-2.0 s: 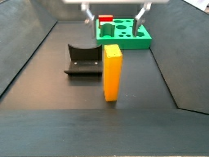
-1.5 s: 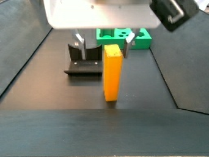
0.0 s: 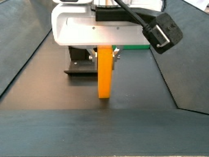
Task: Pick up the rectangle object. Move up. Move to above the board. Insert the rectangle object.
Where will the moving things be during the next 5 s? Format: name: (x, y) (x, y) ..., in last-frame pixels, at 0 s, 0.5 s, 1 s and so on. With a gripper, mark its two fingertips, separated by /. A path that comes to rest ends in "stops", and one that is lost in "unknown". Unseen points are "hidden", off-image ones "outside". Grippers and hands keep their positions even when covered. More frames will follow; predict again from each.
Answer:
yellow rectangular block: (105, 69) (105, 53) (102, 39) (100, 22) (99, 8) (104, 1) (108, 0) hidden hidden hidden hidden
gripper: (97, 68)/(111, 68) (97, 53)/(112, 53) (93, 37)/(111, 37) (89, 8)/(110, 9) outside outside outside outside outside outside outside

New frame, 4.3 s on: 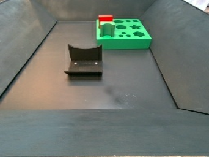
yellow rectangular block: hidden hidden hidden (112, 0) (111, 0) (111, 0) (110, 1) (108, 2) (106, 4) (104, 6) (104, 6)
gripper: outside outside outside outside outside outside outside outside outside (103, 0)/(104, 3) outside/(108, 2)

